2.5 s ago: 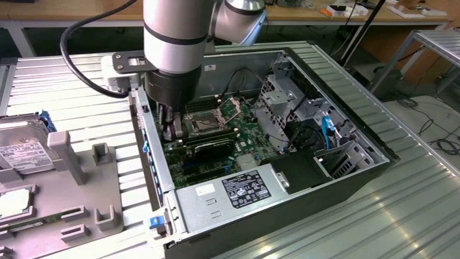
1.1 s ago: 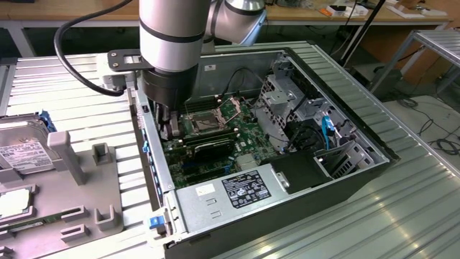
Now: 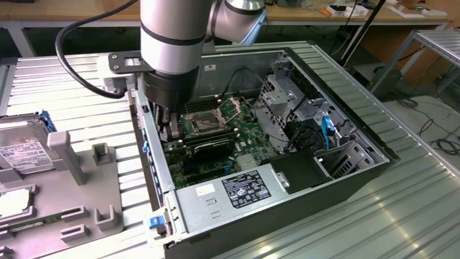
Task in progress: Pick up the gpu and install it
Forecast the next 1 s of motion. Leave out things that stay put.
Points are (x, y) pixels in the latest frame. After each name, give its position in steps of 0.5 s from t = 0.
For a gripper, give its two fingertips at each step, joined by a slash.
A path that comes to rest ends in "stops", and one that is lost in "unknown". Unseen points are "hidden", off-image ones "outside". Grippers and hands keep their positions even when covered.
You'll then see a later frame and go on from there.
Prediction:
gripper: (163, 142)/(164, 142) (164, 135)/(164, 135) (184, 132)/(184, 133)

